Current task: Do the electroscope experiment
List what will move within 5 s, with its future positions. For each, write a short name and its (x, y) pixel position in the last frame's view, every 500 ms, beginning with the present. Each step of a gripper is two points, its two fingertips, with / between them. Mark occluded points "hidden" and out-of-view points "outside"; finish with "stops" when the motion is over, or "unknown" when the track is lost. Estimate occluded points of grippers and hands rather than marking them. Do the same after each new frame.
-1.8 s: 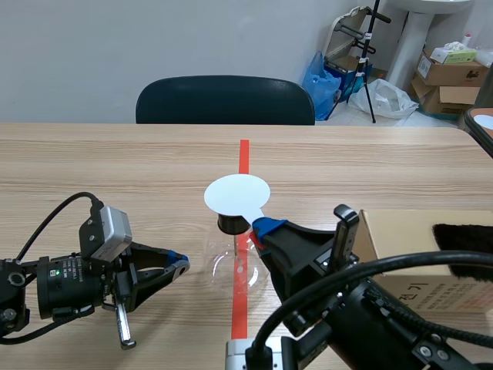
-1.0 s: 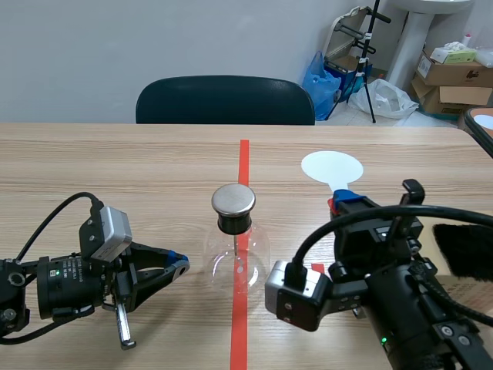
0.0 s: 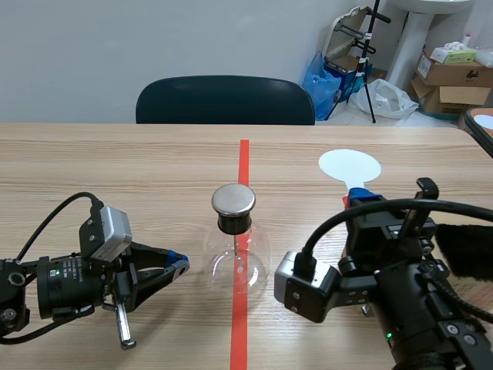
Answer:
white plastic paddle with red tape: (352, 175) (277, 189) (247, 201) (240, 203) (256, 197) (319, 182) (362, 175) (323, 184) (248, 200) (239, 204) (244, 202)
robot's right gripper: (351, 204)/(351, 203) (286, 223)/(286, 221) (257, 239)/(257, 237) (257, 239)/(257, 238) (260, 237)/(260, 236) (332, 208)/(332, 206) (373, 203)/(373, 201) (329, 208)/(330, 207) (265, 234)/(265, 232) (255, 240)/(255, 239) (255, 240)/(255, 239)

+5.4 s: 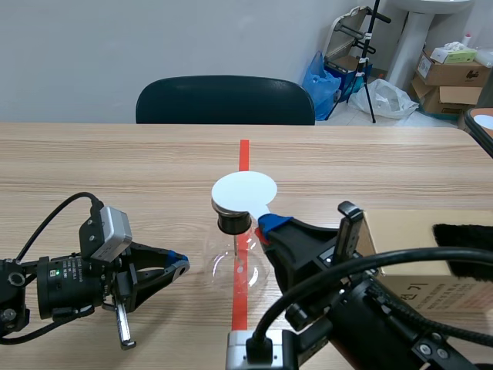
white plastic paddle with red tape: (249, 200) (338, 176) (383, 175) stops
robot's right gripper: (265, 233)/(265, 232) (340, 206)/(340, 205) (380, 202)/(380, 201) stops

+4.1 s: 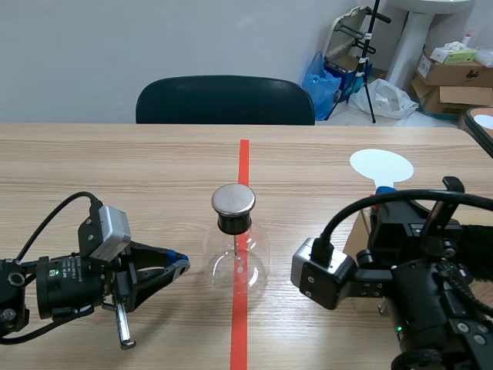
white plastic paddle with red tape: (383, 175) (383, 175) (383, 175) (383, 175) (398, 185) (414, 211) (416, 234) (416, 253) (413, 271) (411, 273) (409, 268)
robot's left gripper: (188, 264)/(188, 264) (188, 264)/(188, 264) (188, 264)/(188, 264) (185, 264)/(185, 264) (185, 264)/(185, 264) (148, 276)/(148, 276) (90, 328)/outside (89, 233)/(73, 356) (88, 231)/(73, 352) (87, 226)/(71, 347) (87, 225)/(70, 346)
robot's right gripper: (380, 202)/(380, 201) (380, 202)/(380, 201) (380, 202)/(380, 201) (380, 202)/(380, 201) (383, 226)/(383, 225) (417, 249)/(418, 248) (433, 275)/(434, 274) (424, 284)/(425, 282) (420, 307)/(421, 306) (417, 312)/(418, 311) (415, 302)/(416, 301)

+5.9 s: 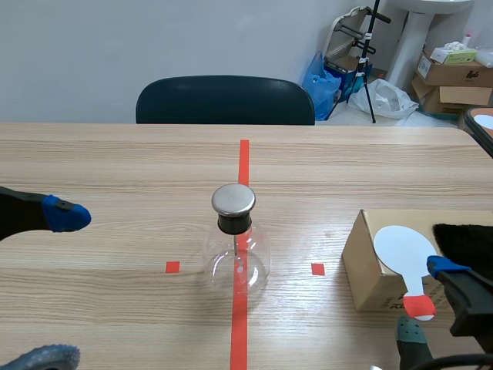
robot's left gripper: (87, 226)/(70, 346) (87, 226)/(70, 346) (87, 226)/(70, 346) (87, 226)/(70, 346) (87, 226)/(70, 346) (87, 226)/(70, 346) (87, 226)/(70, 346) (87, 226)/(70, 346) (87, 226)/(70, 346) (88, 229)/(71, 352) (80, 203)/(91, 306)
robot's right gripper: (403, 326)/(435, 271) (402, 326)/(435, 270) (402, 326)/(435, 270) (402, 326)/(435, 270) (402, 324)/(435, 268) (402, 324)/(435, 268) (402, 324)/(435, 268) (402, 324)/(435, 268) (402, 324)/(435, 268) (405, 324)/(439, 267) outside/(482, 342)

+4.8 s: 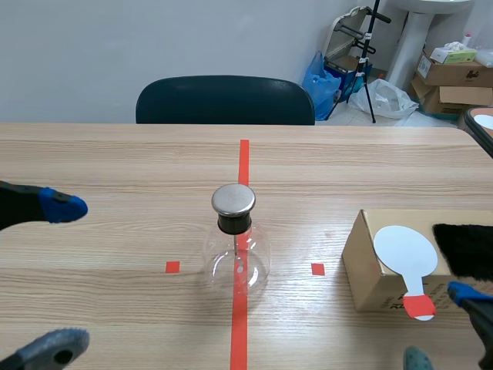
robot's left gripper: (85, 218)/(80, 332) (66, 179)/(102, 261) (25, 175)/(92, 240) (33, 169)/(105, 238) (34, 180)/(104, 247) (33, 189)/(103, 251) stops
robot's right gripper: (412, 353)/(454, 296) outside (483, 263)/outside (432, 168)/outside (367, 174)/(442, 130) (358, 201)/(428, 153) (355, 193)/(427, 144) (363, 222)/(435, 171) (364, 227)/(435, 177) (364, 230)/(435, 180) (364, 231)/(435, 181)

